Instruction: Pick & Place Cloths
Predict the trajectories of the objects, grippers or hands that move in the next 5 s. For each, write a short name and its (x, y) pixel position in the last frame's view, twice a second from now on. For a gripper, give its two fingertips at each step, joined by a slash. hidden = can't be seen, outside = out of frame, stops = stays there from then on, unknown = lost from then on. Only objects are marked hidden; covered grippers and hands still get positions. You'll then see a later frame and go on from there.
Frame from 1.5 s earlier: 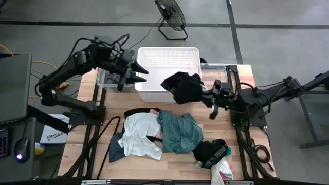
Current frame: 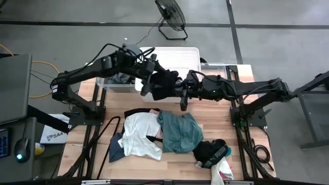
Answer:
black garment: (164, 85) (163, 84) (163, 84) (160, 81) (147, 68) (120, 67) (114, 71) (117, 73) stops
robot's left gripper: (169, 74)/(166, 88) (169, 78)/(165, 91) (168, 81)/(166, 86) (167, 83)/(167, 84) (147, 64)/(147, 65) (123, 60)/(123, 61) (118, 64)/(119, 65) (124, 73)/(124, 74) (125, 75)/(126, 76) (121, 68)/(128, 72) (118, 75)/(120, 76)
robot's right gripper: (168, 88)/(168, 87) (166, 81)/(166, 81) (166, 80)/(166, 79) (168, 82)/(169, 78) (179, 86)/(182, 77) stops

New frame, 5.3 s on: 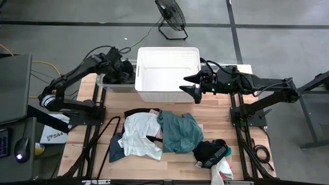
robot's left gripper: (119, 77)/(119, 77) (122, 81)/(122, 81) (124, 69)/(124, 69) (126, 72)/(126, 72) (127, 77)/(127, 77) (120, 68)/(127, 70) (118, 66)/(124, 68) (117, 66)/(122, 69) (118, 67)/(123, 71) stops
robot's right gripper: (180, 86)/(184, 79) (180, 86)/(184, 79) (180, 86)/(184, 79) (180, 86)/(184, 79) (180, 87)/(183, 80) (180, 87)/(183, 80) (184, 101)/(187, 95) (201, 129)/(207, 125) (204, 146)/(211, 140) (203, 155)/(212, 151) (200, 154)/(210, 153)

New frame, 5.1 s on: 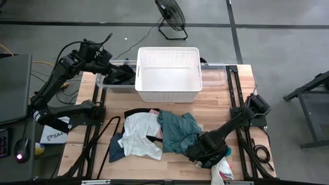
black underwear with white tag: (210, 153) (210, 154) (208, 151) (204, 124) (202, 102) (203, 97) (190, 88) (181, 85) (175, 83) (172, 82) (171, 83)
teal sock: (222, 151) (222, 151) (221, 150) (218, 142) (215, 137) stops
robot's left gripper: (119, 69)/(123, 73) (119, 69)/(123, 74) (119, 69)/(123, 74) (120, 69)/(123, 73) (123, 67)/(126, 71) (125, 66)/(127, 70) (132, 59)/(132, 65) (146, 65)/(144, 74) (162, 74)/(159, 87) (172, 78)/(169, 91) (171, 83)/(171, 85)
robot's right gripper: (201, 155)/(210, 154) (205, 155)/(208, 155) (207, 145)/(208, 145) (210, 117)/(210, 117) (210, 92)/(210, 92) (209, 90)/(209, 90) (196, 79)/(196, 79) (177, 74)/(177, 74) (171, 68)/(171, 68) stops

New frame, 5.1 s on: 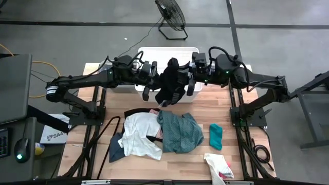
black underwear with white tag: (171, 83) (170, 82) (161, 78) (131, 72) (120, 70) (119, 72) (119, 75) stops
robot's left gripper: (171, 84)/(171, 84) (170, 84)/(170, 84) (156, 77)/(156, 77) (125, 55)/(125, 55) (113, 52)/(113, 52) (114, 57)/(114, 57) (119, 71)/(119, 71) (123, 76)/(123, 76) (126, 82)/(126, 82) (125, 79)/(127, 80) (120, 72)/(125, 74)
robot's right gripper: (170, 70)/(170, 70) (171, 71)/(172, 66) (182, 71)/(184, 61) (182, 74)/(185, 65) (182, 74)/(185, 65) (182, 75)/(185, 66) (182, 77)/(185, 68) stops

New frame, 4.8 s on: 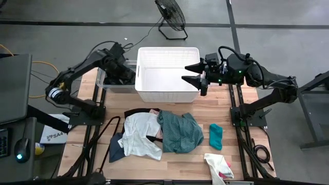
teal sock: (215, 137) (215, 137) (215, 137) (215, 137) (215, 137) (215, 134) (215, 131) (215, 123) (216, 94) (216, 77) (214, 75)
robot's left gripper: (122, 75)/(126, 76) (118, 69)/(123, 71) (116, 66)/(120, 68) stops
robot's right gripper: (182, 77)/(185, 69) (184, 84)/(188, 77) (204, 107)/(213, 105) (211, 131)/(221, 132) (210, 138)/(219, 138) (211, 143)/(218, 142) (214, 143)/(214, 142) (216, 124)/(216, 124) (218, 96)/(218, 96) (217, 73)/(217, 73) (213, 72)/(213, 72)

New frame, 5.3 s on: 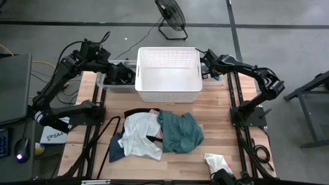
robot's right gripper: (213, 73)/(213, 73) (215, 73)/(218, 72) (214, 77)/(220, 74) (213, 92)/(219, 91) (216, 115)/(223, 114) (214, 142)/(219, 138) (214, 161)/(216, 155) (211, 159)/(213, 153) (210, 163)/(212, 157) (210, 161)/(212, 156) (210, 150)/(211, 150)

